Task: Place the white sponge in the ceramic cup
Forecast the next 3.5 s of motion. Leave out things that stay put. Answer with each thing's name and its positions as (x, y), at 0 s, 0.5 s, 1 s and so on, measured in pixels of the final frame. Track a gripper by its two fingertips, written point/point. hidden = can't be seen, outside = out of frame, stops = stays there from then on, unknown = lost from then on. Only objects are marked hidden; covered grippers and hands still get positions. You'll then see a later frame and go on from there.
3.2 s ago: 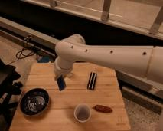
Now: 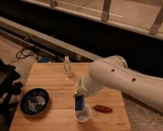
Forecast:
blue and white sponge: (80, 102) (79, 103) (78, 104) (79, 105) (80, 109) (81, 111) (84, 111) (85, 111)
robot's right gripper: (77, 95)/(81, 96) (76, 96)/(81, 96) (76, 96)/(80, 97) (77, 98)/(81, 99) (76, 101)/(84, 103) (71, 103)/(89, 107) (72, 104)/(89, 108) (72, 102)/(90, 106)

